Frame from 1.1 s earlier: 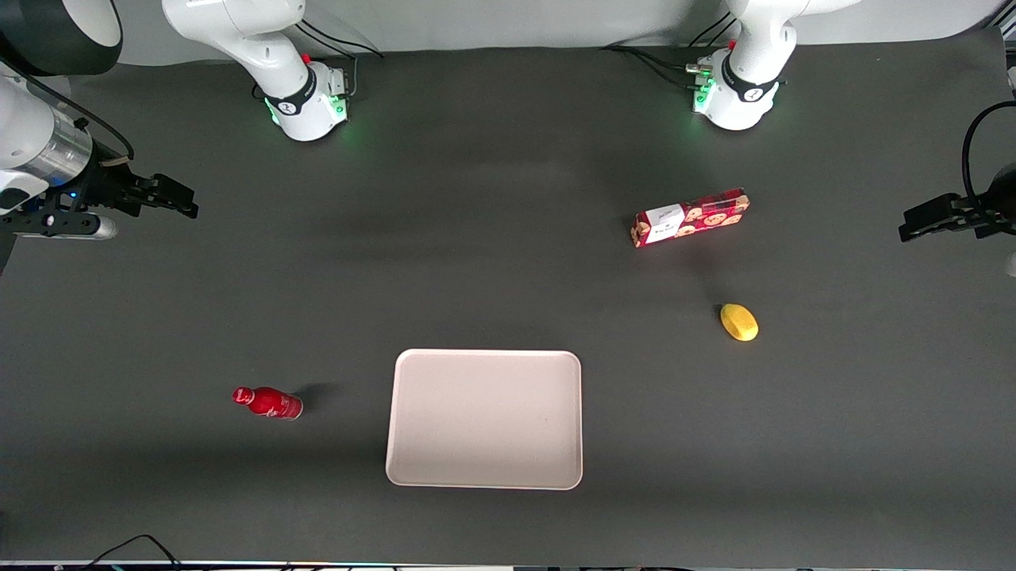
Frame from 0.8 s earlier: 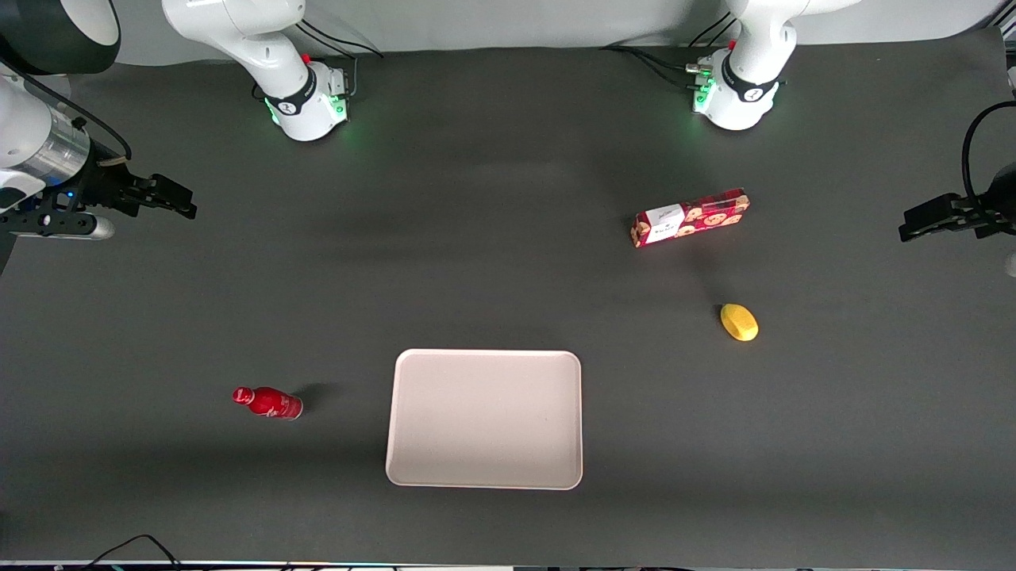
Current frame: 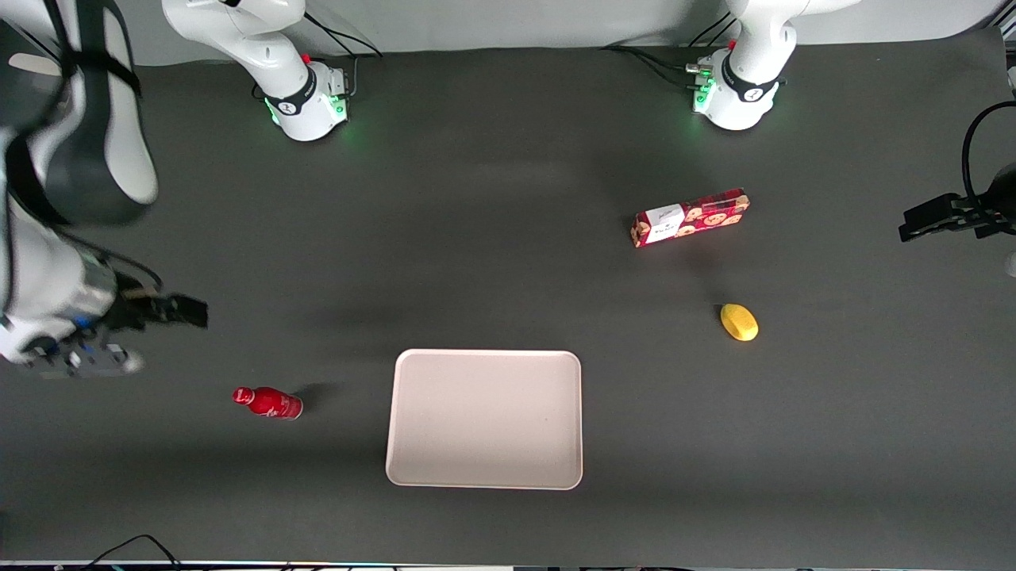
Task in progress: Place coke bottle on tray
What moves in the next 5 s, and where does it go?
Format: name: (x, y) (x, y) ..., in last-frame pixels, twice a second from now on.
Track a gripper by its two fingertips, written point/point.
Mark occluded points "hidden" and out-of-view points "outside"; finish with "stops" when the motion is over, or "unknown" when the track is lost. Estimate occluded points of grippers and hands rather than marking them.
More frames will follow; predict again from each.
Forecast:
red coke bottle: (270, 403) (270, 403) (270, 403) (270, 403) (267, 398) (252, 370) (266, 332) (346, 345) (376, 372) (406, 398) (406, 398)
gripper: (147, 325)/(204, 322) (196, 406)/(249, 402) (221, 405)/(270, 403) (231, 402)/(268, 400) (244, 402)/(260, 401) (215, 369)/(233, 368) (220, 320)/(240, 319) (326, 352)/(344, 355) (376, 393)/(391, 398) (361, 391)/(398, 403) (240, 318)/(298, 324)

